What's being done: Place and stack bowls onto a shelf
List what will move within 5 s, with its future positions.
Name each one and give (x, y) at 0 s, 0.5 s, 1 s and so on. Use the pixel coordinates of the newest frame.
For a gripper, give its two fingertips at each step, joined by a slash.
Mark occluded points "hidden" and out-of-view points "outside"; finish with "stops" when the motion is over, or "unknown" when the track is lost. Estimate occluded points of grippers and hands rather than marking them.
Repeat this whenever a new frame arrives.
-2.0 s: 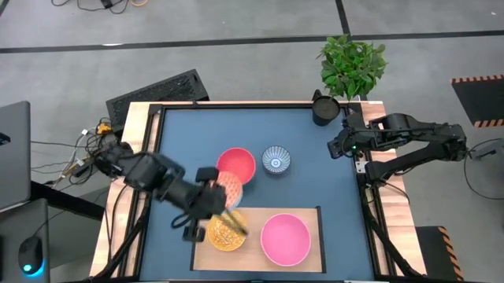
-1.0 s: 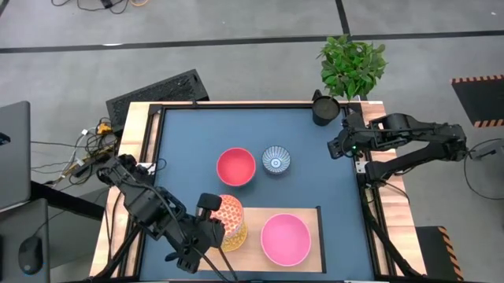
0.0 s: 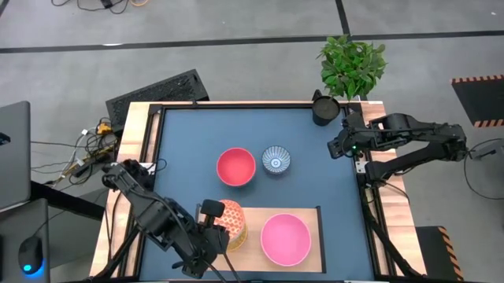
robot's left gripper: (222, 243)/(222, 243) (220, 249)/(220, 249) (223, 250)/(223, 250) (223, 250)/(223, 250) (225, 250)/(225, 250) (224, 248)/(222, 253) (221, 245)/(219, 254) (221, 243)/(220, 252) (239, 180)/(238, 188) (278, 155)/(277, 162) (288, 176)/(286, 184)

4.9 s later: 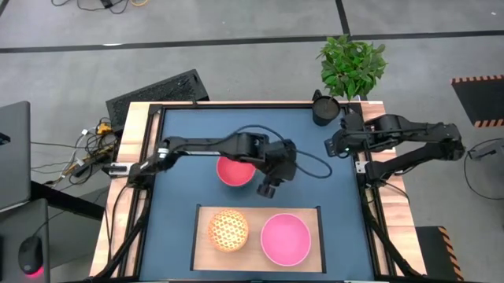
blue striped bowl: hidden (276, 160) (276, 160) hidden hidden hidden hidden hidden (275, 153) (247, 167) (236, 185)
robot's left gripper: (287, 174)/(284, 181) (288, 164)/(285, 175) (280, 162)/(279, 172) (279, 166)/(278, 177) (275, 168)/(274, 177) (275, 172)/(275, 172) (284, 168)/(284, 169) (286, 162)/(286, 162) (280, 169)/(280, 169) (244, 184)/(244, 184) (220, 233)/(220, 233)

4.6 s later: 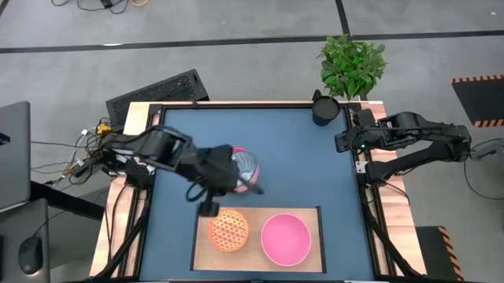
blue striped bowl: (242, 170) (235, 189) (228, 208) (223, 223) (226, 224) (229, 226) stops
robot's left gripper: (238, 192)/(238, 192) (218, 239)/(218, 239) (208, 247)/(208, 247) (210, 243)/(210, 243) (213, 243)/(212, 243) stops

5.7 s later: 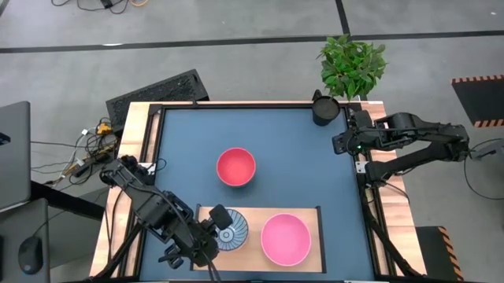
robot's left gripper: (215, 244)/(213, 246) (217, 241)/(215, 244) (221, 242)/(219, 245) (221, 246)/(219, 249) (220, 251)/(218, 254) (221, 243)/(220, 246) (221, 251)/(220, 254) (231, 235)/(230, 237) (235, 200)/(235, 200) (235, 205)/(235, 205) (234, 204)/(234, 204)

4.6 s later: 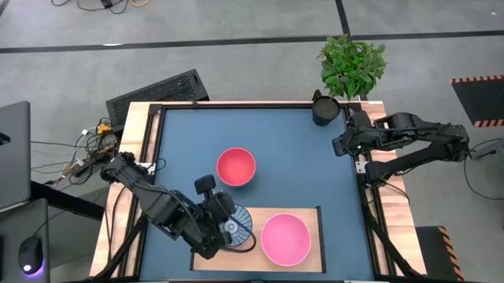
robot's left gripper: (234, 206)/(234, 206) (233, 205)/(233, 205) (226, 214)/(226, 214) (221, 256)/(221, 256) (227, 269)/(227, 269) (225, 250)/(225, 250) (228, 253)/(228, 253) (229, 259)/(229, 259) (230, 253)/(230, 253) (228, 248)/(228, 248) (230, 245)/(230, 245)
robot's right gripper: (339, 139)/(351, 134) (325, 138)/(335, 133) (283, 164)/(286, 152) (256, 189)/(257, 177) (247, 188)/(248, 175) (243, 187)/(245, 175) (243, 186)/(244, 174) (243, 191)/(244, 179) (243, 192)/(244, 180) (243, 189)/(244, 177) (242, 199)/(242, 186)

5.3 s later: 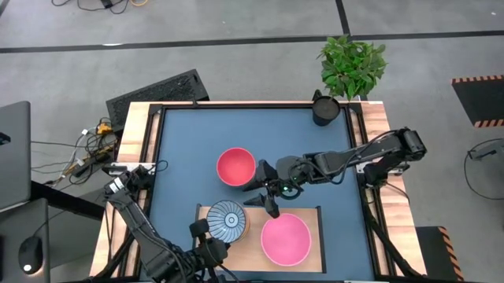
robot's left gripper: (231, 245)/(231, 245) (232, 242)/(232, 242) (233, 244)/(233, 244) (240, 253)/(240, 253) (219, 250)/(219, 250) (212, 250)/(212, 250) (218, 242)/(218, 242) (225, 239)/(225, 239) (229, 241)/(229, 241) (224, 260)/(224, 260) (212, 254)/(212, 254)
robot's right gripper: (244, 204)/(243, 191) (245, 207)/(243, 195) (245, 218)/(242, 205) (243, 208)/(241, 196) (236, 196)/(235, 184) (234, 192)/(232, 180) (234, 207)/(232, 195) (237, 211)/(235, 199) stops

